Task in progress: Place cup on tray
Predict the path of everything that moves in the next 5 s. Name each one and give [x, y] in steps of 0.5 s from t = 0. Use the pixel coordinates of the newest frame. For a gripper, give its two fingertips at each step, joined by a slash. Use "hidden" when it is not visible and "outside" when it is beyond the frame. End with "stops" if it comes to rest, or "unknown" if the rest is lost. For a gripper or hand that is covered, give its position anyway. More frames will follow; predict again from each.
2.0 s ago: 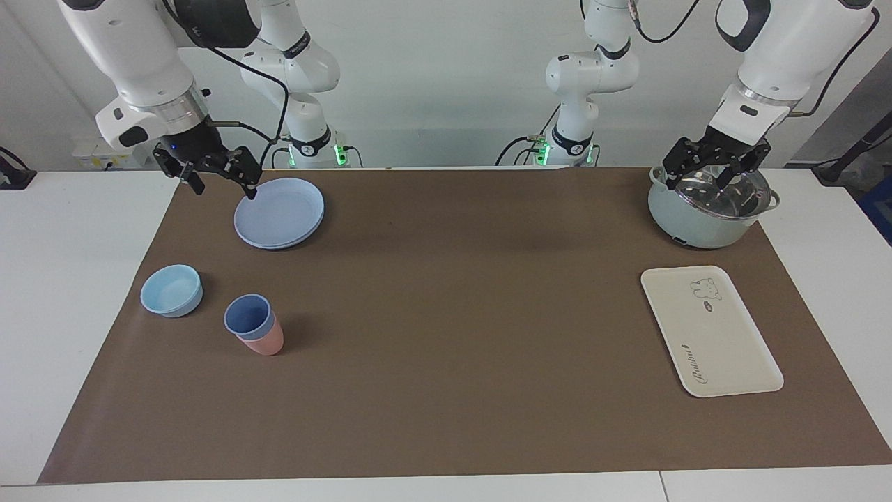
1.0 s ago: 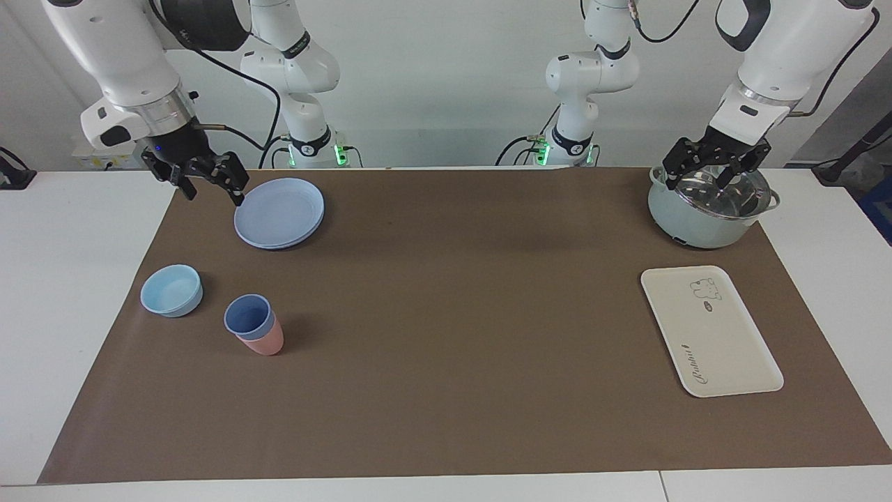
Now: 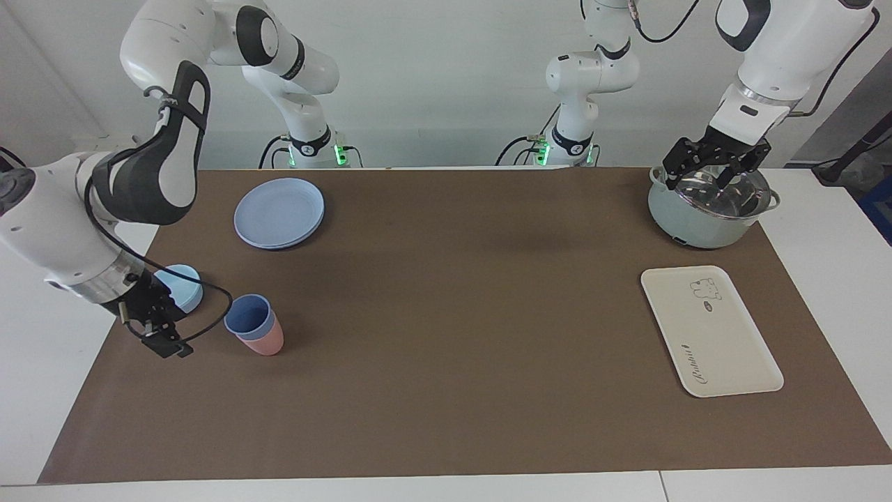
blue cup: [254, 321] [254, 321] [254, 321] [256, 318] [275, 304] [334, 257] [382, 217] [416, 190] [443, 190] stops
pink cup: [259, 330] [259, 330] [259, 330] [261, 328] [282, 316] [340, 272] [382, 234] [410, 213] [438, 213] stops
robot's left gripper: [671, 188]/[717, 187] [671, 188]/[717, 187] [671, 188]/[717, 187] [671, 188]/[717, 187] [671, 188]/[717, 187] [671, 188]/[717, 187] [671, 188]/[717, 187] [671, 188]/[717, 187] [640, 187]/[685, 188] [547, 182]/[587, 185] [486, 182]/[521, 186]
robot's right gripper: [181, 320]/[188, 353] [215, 340]/[216, 374] [246, 327]/[248, 361] [260, 318]/[260, 351] [283, 312]/[283, 338] [338, 268]/[345, 293] [374, 229]/[384, 256] [398, 204]/[406, 232] [425, 203]/[429, 232] stops

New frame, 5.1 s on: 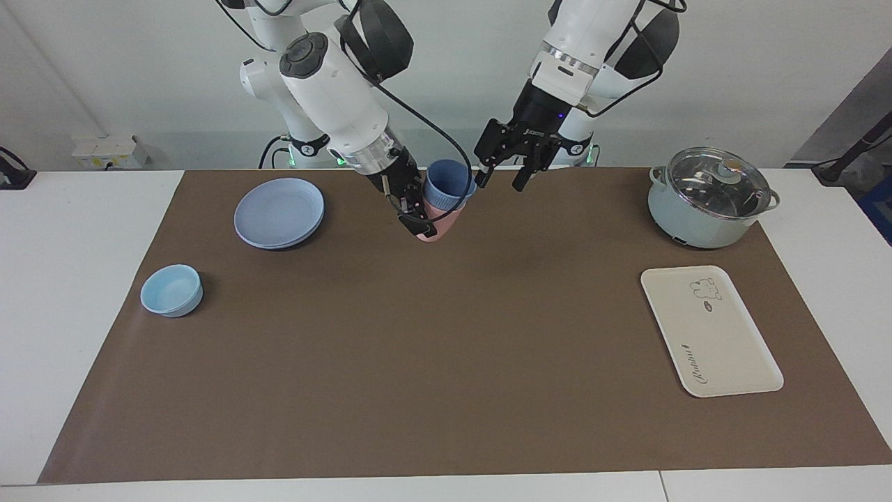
blue cup: [445, 191] [446, 190] [446, 190] [447, 190] [451, 185] [478, 178] [616, 186] [712, 243] [706, 280] [703, 295] [702, 296]
pink cup: [439, 215] [439, 215] [439, 215] [439, 215] [439, 215] [435, 215] [404, 218] [327, 272] [288, 309] [267, 327] [266, 328]
robot's left gripper: [479, 184]/[514, 188] [464, 191]/[492, 196] [462, 191]/[490, 195] [459, 190]/[479, 193] [470, 191]/[473, 192] [498, 169]/[500, 170] [648, 178]/[649, 178] [739, 241]/[741, 241] [733, 286]/[735, 286] [719, 295]/[729, 292] [728, 244]/[770, 242]
robot's right gripper: [428, 206]/[432, 234] [429, 205]/[433, 233] [429, 205]/[433, 233] [429, 205]/[433, 233] [428, 207]/[432, 235] [429, 205]/[433, 233] [395, 215]/[397, 244] [327, 271]/[324, 300] [289, 311]/[279, 341] [268, 324]/[254, 353] [274, 322]/[263, 350]

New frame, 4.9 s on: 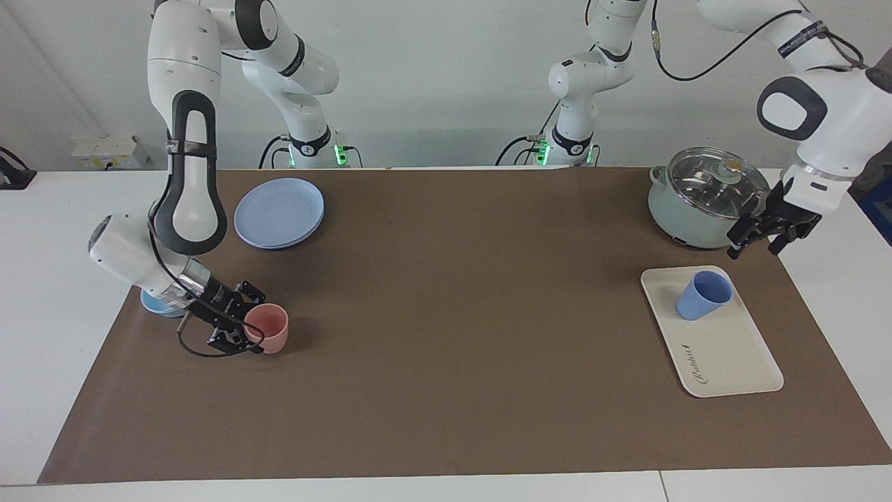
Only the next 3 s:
robot's left gripper: [731, 260]/[767, 257] [655, 232]/[701, 237] [635, 214]/[681, 217] [652, 182]/[700, 184] [661, 183]/[709, 184] stops
robot's right gripper: [274, 322]/[262, 350] [266, 318]/[255, 351] [224, 321]/[227, 348] [181, 294]/[211, 307] [200, 239]/[243, 245] [225, 208]/[274, 209] [207, 176]/[260, 177]

